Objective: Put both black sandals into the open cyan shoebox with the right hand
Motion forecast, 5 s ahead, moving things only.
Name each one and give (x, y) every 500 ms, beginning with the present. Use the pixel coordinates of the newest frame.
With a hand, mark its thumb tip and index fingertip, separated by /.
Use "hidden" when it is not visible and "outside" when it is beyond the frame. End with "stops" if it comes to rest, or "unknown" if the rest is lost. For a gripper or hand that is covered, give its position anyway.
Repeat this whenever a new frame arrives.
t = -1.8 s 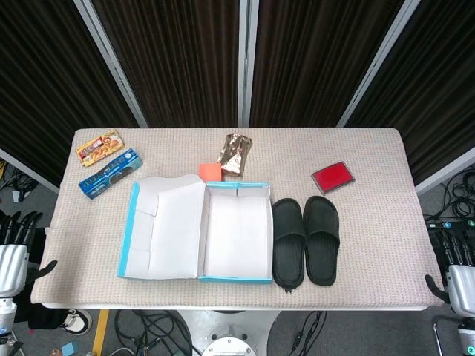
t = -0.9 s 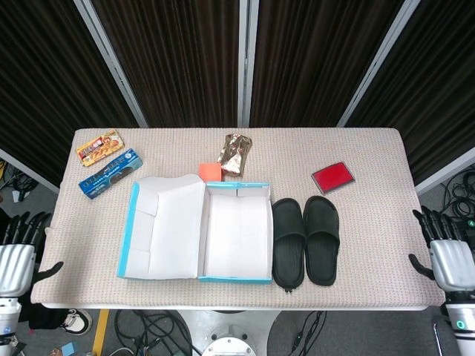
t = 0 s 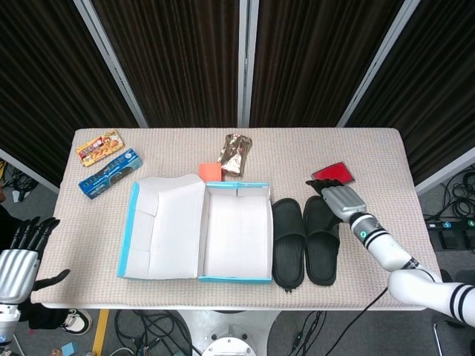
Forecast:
black sandal: (288, 243) (288, 243) (288, 243) (288, 243) (288, 243) (289, 242) (297, 234) (307, 218) (278, 216) (235, 220) (228, 223)
left robot hand: (69, 271)/(59, 220) (71, 269)/(61, 218) (69, 270)/(58, 219) (68, 271)/(56, 219) (68, 273)/(56, 220) (69, 273)/(57, 221) (71, 273)/(60, 221) (74, 273)/(63, 221) (72, 272)/(60, 220) (67, 271)/(54, 219) (62, 269)/(50, 217)
right robot hand: (327, 227)/(307, 182) (303, 229)/(285, 197) (299, 231)/(281, 197) (296, 233)/(281, 200) (295, 233)/(281, 203) (296, 231)/(282, 201) (304, 226)/(290, 195) (315, 217)/(301, 182) (290, 216)/(276, 181) (257, 218)/(242, 185) (249, 219)/(239, 187)

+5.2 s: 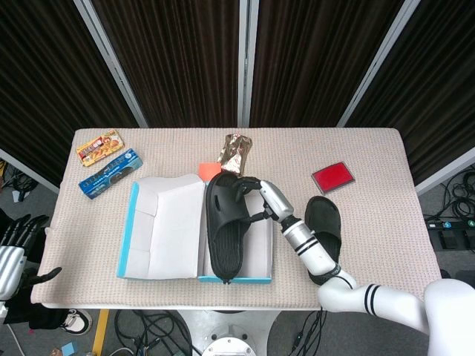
black sandal: (226, 225) (210, 225) (206, 225) (205, 228) (210, 232) (216, 233) stops
left robot hand: (61, 268)/(48, 217) (56, 268)/(43, 217) (49, 269)/(35, 219) (48, 270)/(34, 219) (50, 270)/(37, 220) (53, 271)/(41, 220) (56, 271)/(43, 220) (58, 271)/(46, 220) (59, 271)/(47, 219) (61, 272)/(49, 220) (64, 274)/(53, 222)
right robot hand: (247, 220)/(237, 188) (231, 220)/(220, 190) (226, 220)/(216, 192) (224, 223)/(215, 196) (228, 228)/(220, 200) (235, 228)/(225, 199) (236, 233)/(223, 202) (236, 233)/(217, 189) (234, 241)/(215, 191) (274, 232)/(256, 182) (331, 234)/(316, 188)

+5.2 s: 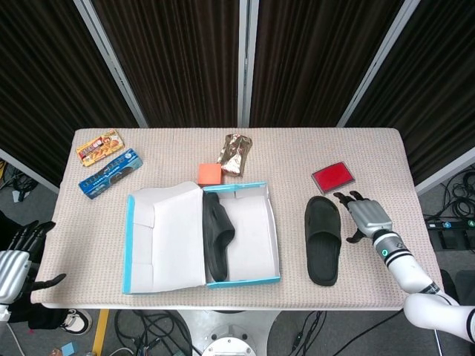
black sandal: (323, 240) (323, 240) (323, 240) (323, 240) (323, 240) (323, 241) (324, 244) (326, 241) (335, 228) (317, 205) (272, 214)
right robot hand: (347, 240)/(334, 194) (339, 237)/(323, 194) (331, 234)/(310, 194) (326, 233)/(307, 200) (324, 233)/(307, 198) (324, 233)/(307, 200) (324, 235)/(310, 204) (325, 232)/(311, 202) (333, 222)/(319, 189) (331, 205)/(316, 174) (287, 213)/(275, 179)

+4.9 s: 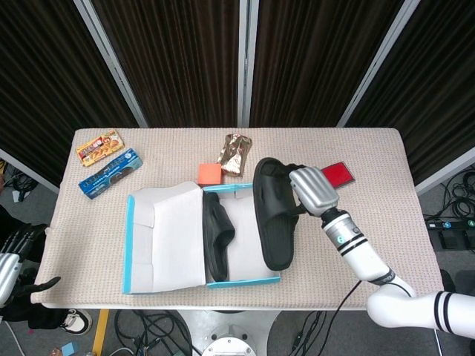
black sandal: (275, 213) (251, 222) (251, 230) (250, 229) (249, 230) (250, 231) (253, 233) (255, 235) (257, 236) stops
left robot hand: (60, 278)/(47, 225) (57, 277)/(43, 225) (55, 275)/(40, 223) (54, 275)/(39, 223) stops
right robot hand: (290, 212)/(278, 178) (269, 220)/(258, 187) (266, 225)/(258, 194) (266, 223)/(258, 194) (264, 224)/(254, 196) (266, 225)/(253, 197) (270, 228)/(252, 194) (274, 230)/(248, 185) (265, 240)/(239, 192) (249, 256)/(228, 209) (236, 258)/(219, 208)

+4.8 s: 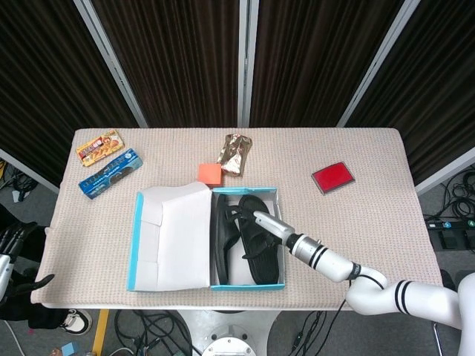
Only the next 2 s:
right robot hand: (243, 257)/(225, 208) (226, 258)/(209, 208) (228, 257)/(211, 208) (266, 245)/(243, 188) (370, 255)/(369, 207)

